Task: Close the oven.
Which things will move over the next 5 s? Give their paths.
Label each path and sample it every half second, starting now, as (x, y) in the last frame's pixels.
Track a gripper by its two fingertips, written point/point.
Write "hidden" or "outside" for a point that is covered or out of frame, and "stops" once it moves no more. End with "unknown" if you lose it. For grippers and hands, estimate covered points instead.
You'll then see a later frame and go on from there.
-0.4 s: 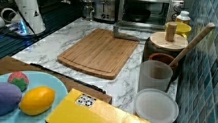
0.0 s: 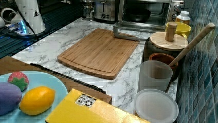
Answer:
toaster oven door: (139, 31) (139, 31) (139, 31) (139, 31) (139, 31) (139, 31) (139, 31) (139, 31) (139, 31) (139, 30) (140, 25)
robot gripper: outside outside outside (122, 40)/(129, 40) (127, 40)/(132, 41) (132, 40)/(136, 41) (136, 40)/(139, 41) (139, 39)/(141, 40) (137, 39)/(140, 40) (136, 38)/(139, 39) outside

